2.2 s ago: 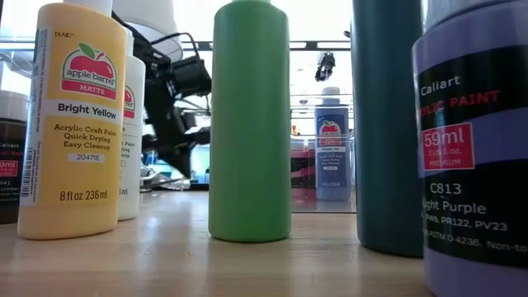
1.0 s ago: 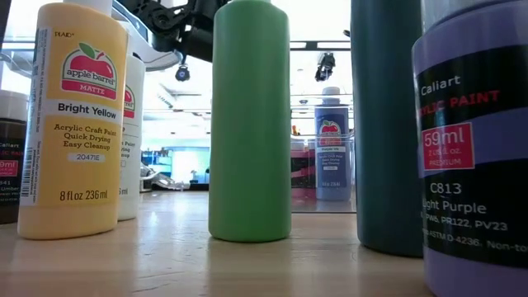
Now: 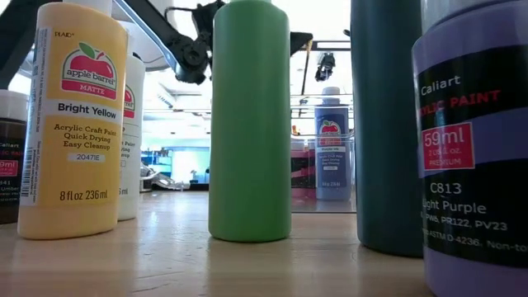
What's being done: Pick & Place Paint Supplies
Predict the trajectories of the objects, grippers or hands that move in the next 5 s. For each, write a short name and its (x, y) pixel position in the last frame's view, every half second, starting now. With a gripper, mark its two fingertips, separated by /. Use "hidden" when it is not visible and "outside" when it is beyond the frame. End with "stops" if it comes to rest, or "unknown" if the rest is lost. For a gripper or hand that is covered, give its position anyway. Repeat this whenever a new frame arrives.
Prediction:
orange-tipped paintbrush: (303, 86) (311, 111) (309, 121) (306, 130) (303, 138) hidden hidden hidden hidden hidden hidden
black robot gripper: (313, 37)/(310, 35) (322, 64)/(319, 62) (322, 80)/(320, 78) (322, 95)/(319, 93) (321, 107)/(318, 101) (320, 101)/(315, 96) (295, 84)/(288, 83) (249, 74)/(241, 74) (201, 106)/(191, 105) (152, 137)/(142, 135) (120, 165)/(109, 161)

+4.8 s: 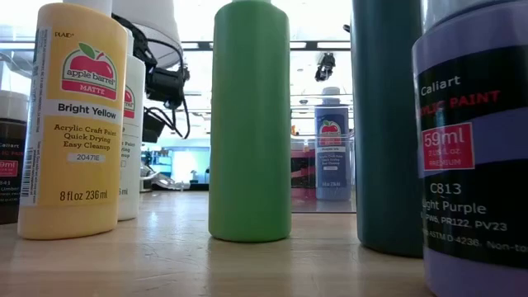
thin dark paintbrush: hidden hidden hidden hidden hidden hidden hidden (156, 172) (183, 156) (222, 129) (260, 101)
black robot gripper: (120, 158)/(109, 155) (121, 177)/(111, 174) (125, 182)/(116, 180) (126, 186)/(120, 183) (125, 186)/(122, 184) (125, 186)/(122, 184) (151, 176)/(148, 174) (179, 162)/(175, 160) (209, 140)/(206, 139) (242, 107)/(239, 106) (274, 73)/(271, 73)

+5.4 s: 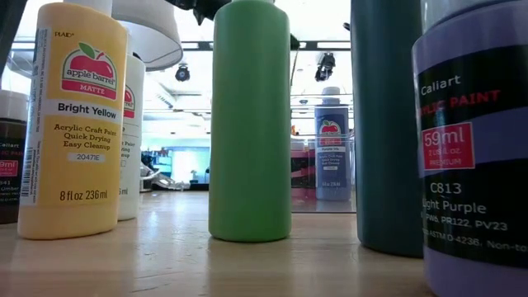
thin dark paintbrush: (291, 79) (305, 96) (310, 119) (308, 137) (305, 148) hidden hidden hidden hidden hidden hidden
black robot gripper: (300, 46)/(297, 47) (314, 61)/(311, 61) (319, 88)/(316, 87) (314, 99)/(307, 83) (303, 96)/(292, 63) (277, 62)/(265, 44) (252, 29)/(239, 25) outside outside (252, 10)/(227, 15) outside

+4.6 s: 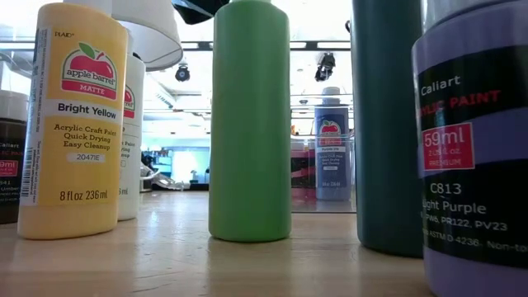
black robot gripper: (252, 10)/(227, 15) outside outside outside (256, 4)/(231, 4) (257, 4)/(233, 4) (261, 7)/(236, 7) (261, 8)/(236, 8) (261, 8)/(236, 8) (262, 7)/(236, 7) (266, 2)/(236, 2)

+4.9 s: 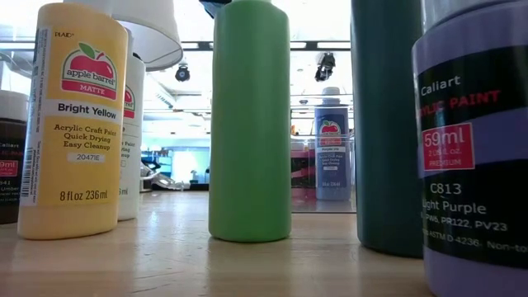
light green paint bottle: (250, 114) (251, 114) (251, 114) (252, 114) (255, 77) (281, 17) (301, 27) (295, 93) (297, 136) (304, 144) (307, 148)
black robot gripper: (266, 2)/(236, 2) (268, 2)/(235, 2) (271, 1)/(235, 1) (273, 1)/(234, 0) outside outside outside outside (306, 89)/(292, 89) (315, 96)/(300, 97) (304, 96)/(292, 98)

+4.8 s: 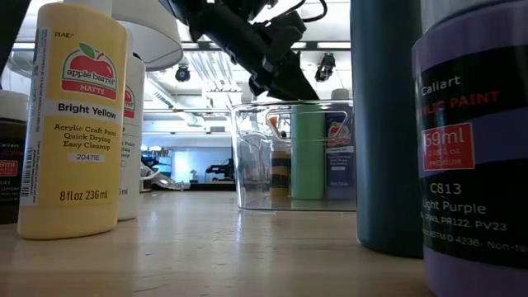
black robot gripper: (319, 101)/(304, 101) (282, 90)/(275, 92) (262, 89)/(255, 91) (256, 110)/(248, 111) (257, 117)/(251, 118) (272, 114)/(266, 117) (284, 92)/(278, 95) (285, 31)/(279, 33) outside outside outside

